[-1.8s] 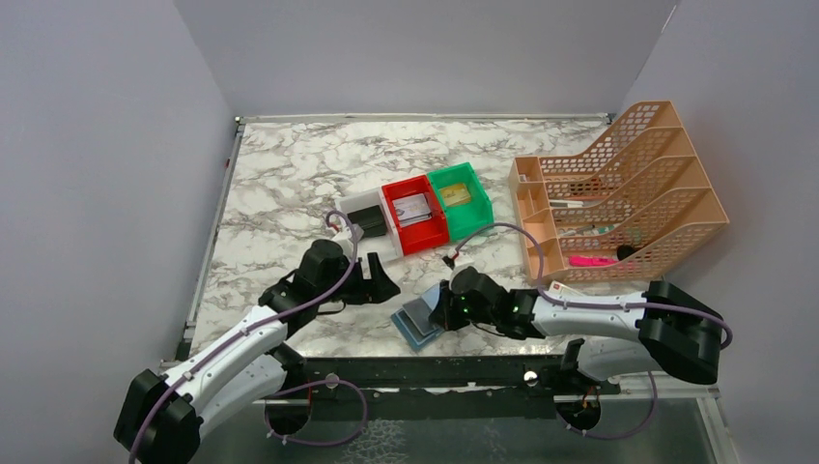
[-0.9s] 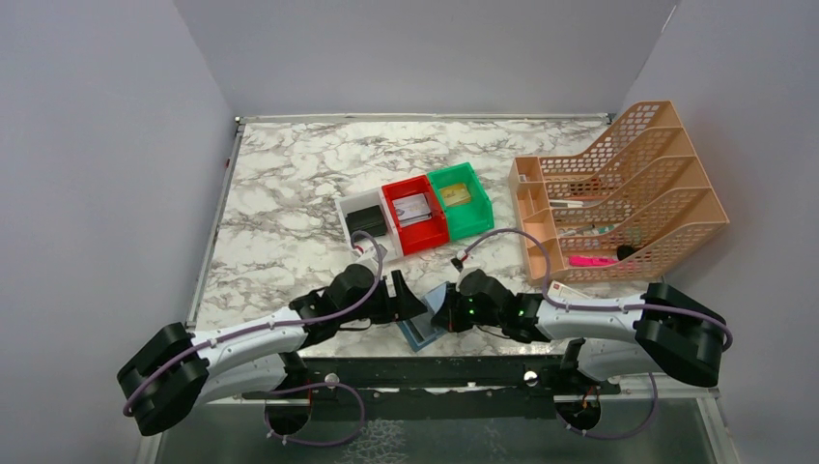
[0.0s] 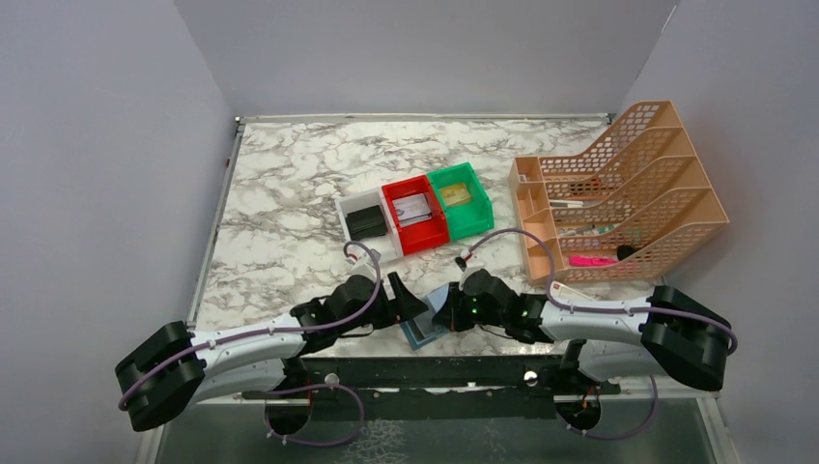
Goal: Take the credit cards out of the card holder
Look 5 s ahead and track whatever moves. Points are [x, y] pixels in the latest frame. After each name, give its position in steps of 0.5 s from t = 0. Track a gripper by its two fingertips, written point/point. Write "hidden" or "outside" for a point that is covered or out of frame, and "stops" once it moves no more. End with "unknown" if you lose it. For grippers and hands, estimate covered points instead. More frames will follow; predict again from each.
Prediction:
robot's left gripper: [407, 314]/[427, 307] [409, 318]/[428, 310] [417, 318]/[432, 312] [436, 310]/[448, 307] [454, 308]/[467, 307] [419, 303]/[441, 301] [419, 310]/[440, 310] [435, 312]/[452, 313] [436, 316]/[446, 315] [437, 319]/[438, 319] [434, 320]/[436, 320]
robot's right gripper: [434, 318]/[434, 318] [434, 318]/[434, 318] [434, 319]/[434, 319] [440, 316]/[445, 316] [479, 302]/[486, 303] [456, 303]/[462, 302] [455, 315]/[462, 314] [452, 314]/[458, 313] stops

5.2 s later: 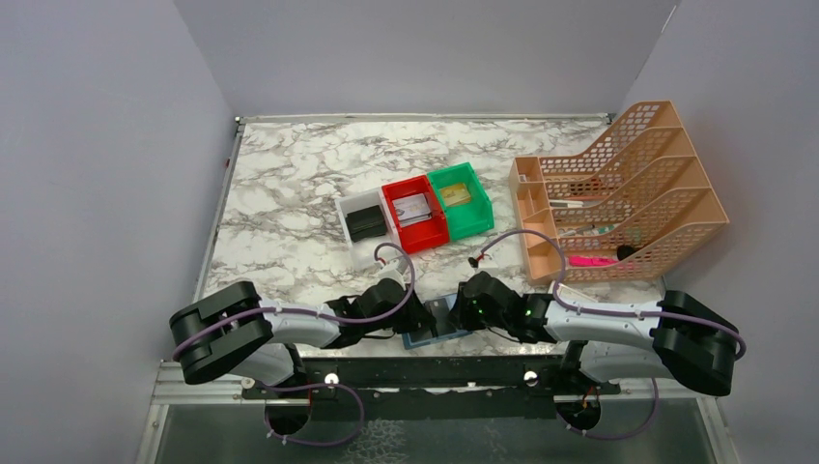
black credit card with chip: [439, 317] [434, 318] [432, 317] [430, 317] [430, 316] [421, 309] [409, 294] [406, 288] [415, 298] [418, 304] [421, 303]
robot's left gripper: [434, 321]/[436, 320] [428, 321]/[429, 321] [426, 321]/[427, 321] [428, 320]/[429, 320] [429, 320]/[433, 319] [423, 314]/[423, 314] [408, 305]/[408, 305] [400, 287]/[400, 287] [413, 302]/[413, 302] [415, 306]/[415, 306] [411, 306]/[416, 308]
robot's right gripper: [449, 316]/[454, 316] [449, 316]/[454, 316] [450, 317]/[456, 316] [437, 320]/[445, 317] [435, 319]/[443, 318] [445, 316]/[453, 316] [440, 305]/[456, 303] [437, 309]/[451, 306] [423, 307]/[433, 302] [423, 305]/[424, 304] [426, 305]/[426, 305]

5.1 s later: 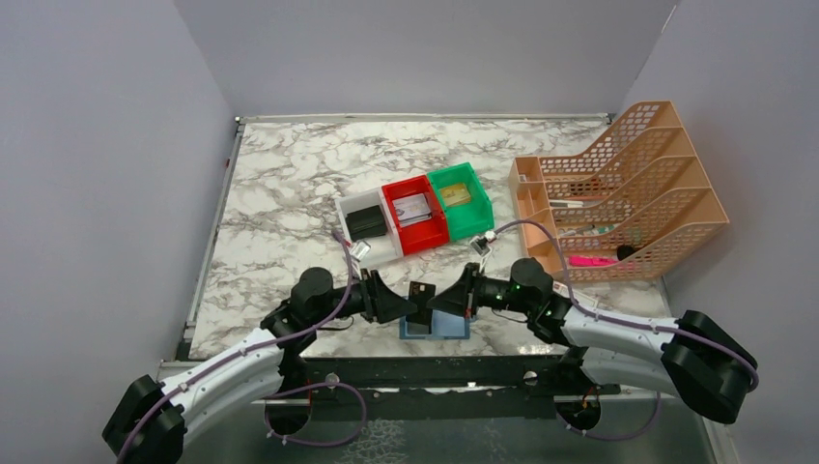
black credit card with chip: [421, 302] [424, 267] [392, 231] [365, 226] hidden hidden [366, 223] stops
robot's left gripper: [408, 302]/[416, 306] [343, 248]/[379, 245] [280, 253]/[317, 241] [276, 249]/[313, 236] [278, 248]/[316, 236] [281, 248]/[318, 237] [284, 248]/[321, 238] [290, 249]/[327, 240] [297, 248]/[332, 240] [374, 272]/[394, 276] [399, 310]/[413, 314]
robot's right gripper: [428, 303]/[428, 303] [429, 268]/[429, 268] [395, 232]/[395, 232] [371, 216]/[371, 216] [371, 210]/[371, 210] [364, 225]/[369, 215] [372, 225]/[380, 214] [417, 289]/[426, 285] [426, 314]/[436, 311] [421, 315]/[429, 313] [425, 315]/[430, 315]

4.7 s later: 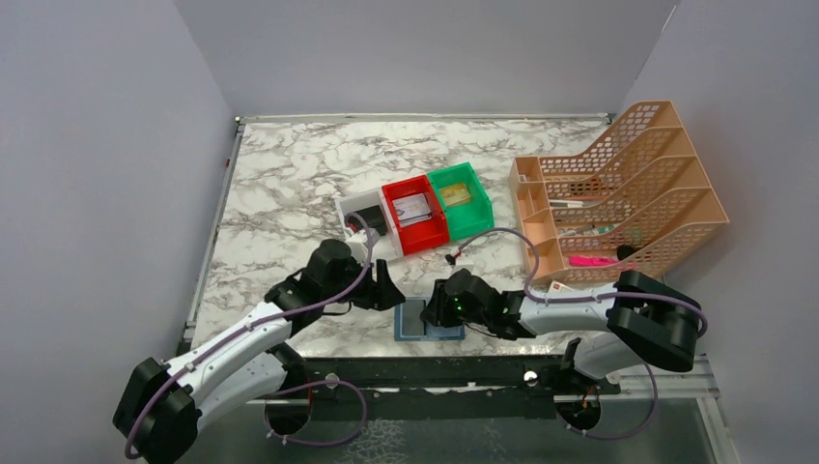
robot's left gripper: [390, 294]/[405, 298] [401, 314]/[415, 317] [402, 313]/[414, 315] [400, 313]/[411, 315] [404, 314]/[414, 316] [405, 319]/[412, 320] [410, 321]/[413, 321] [410, 323]/[412, 324] [410, 323]/[412, 323] [414, 316]/[423, 318] [419, 322]/[427, 324]
robot's right gripper: [422, 314]/[429, 313] [424, 315]/[431, 315] [423, 315]/[431, 315] [428, 318]/[436, 317] [425, 319]/[432, 318] [421, 319]/[426, 318] [426, 316]/[426, 316] [435, 313]/[435, 313] stops

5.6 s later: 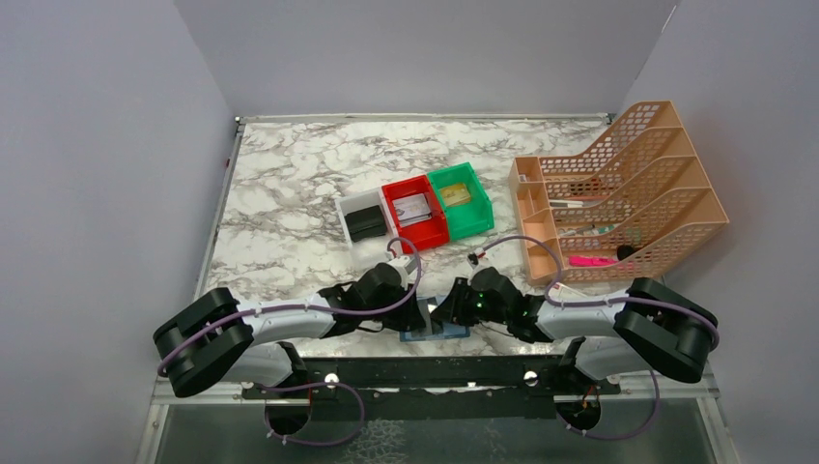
black credit card: [429, 317] [431, 317] [436, 317] [436, 316] [447, 307] [456, 298] [450, 292] [415, 256] [372, 217] [366, 222] [365, 224]
robot's left gripper: [421, 324]/[426, 325] [421, 324]/[426, 325] [423, 325]/[428, 326] [425, 326]/[430, 327] [418, 323]/[423, 324] [403, 292]/[418, 296] [324, 250]/[358, 246] [304, 253]/[341, 246] [296, 251]/[334, 243] [288, 250]/[326, 240] [287, 251]/[325, 241]
robot's right gripper: [432, 314]/[437, 314] [438, 312]/[438, 312] [442, 313]/[447, 313] [438, 315]/[438, 315] [457, 300]/[457, 300] [462, 296]/[462, 296] [459, 291]/[459, 291] [418, 259]/[418, 259] [373, 213]/[373, 213] [364, 210]/[364, 210] [363, 213]/[363, 210]

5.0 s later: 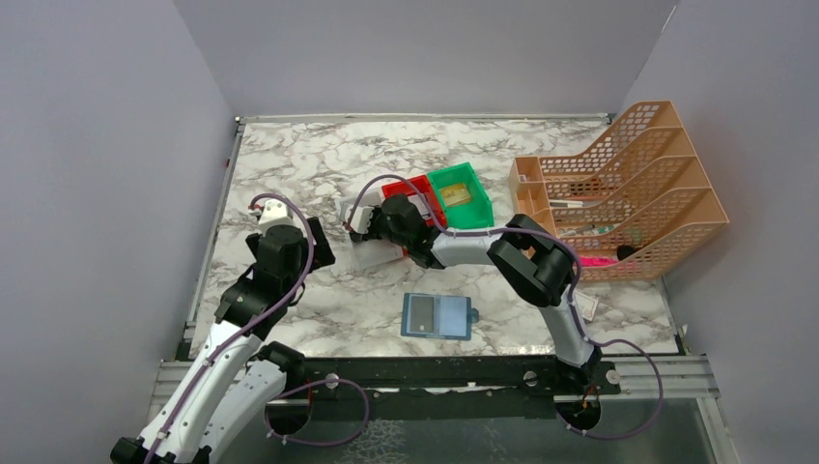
blue card holder: [436, 317] [436, 317] [436, 317] [436, 317] [434, 316] [428, 314] [422, 313] [421, 313] [417, 315] stops
robot's left gripper: [287, 251]/[325, 241] [287, 251]/[325, 241] [290, 252]/[328, 243] [292, 252]/[329, 243] [294, 253]/[331, 244] [295, 252]/[332, 244] [297, 253]/[334, 245] [298, 253]/[335, 245] [304, 254]/[341, 248] stops
robot's right gripper: [363, 213]/[363, 210] [364, 217]/[365, 212] [363, 223]/[369, 207] [386, 234]/[397, 225] [412, 315]/[429, 309] [409, 316]/[423, 312] [414, 312]/[414, 312] [426, 316]/[426, 316] [406, 312]/[418, 309] [397, 316]/[417, 309] [402, 317]/[424, 309]

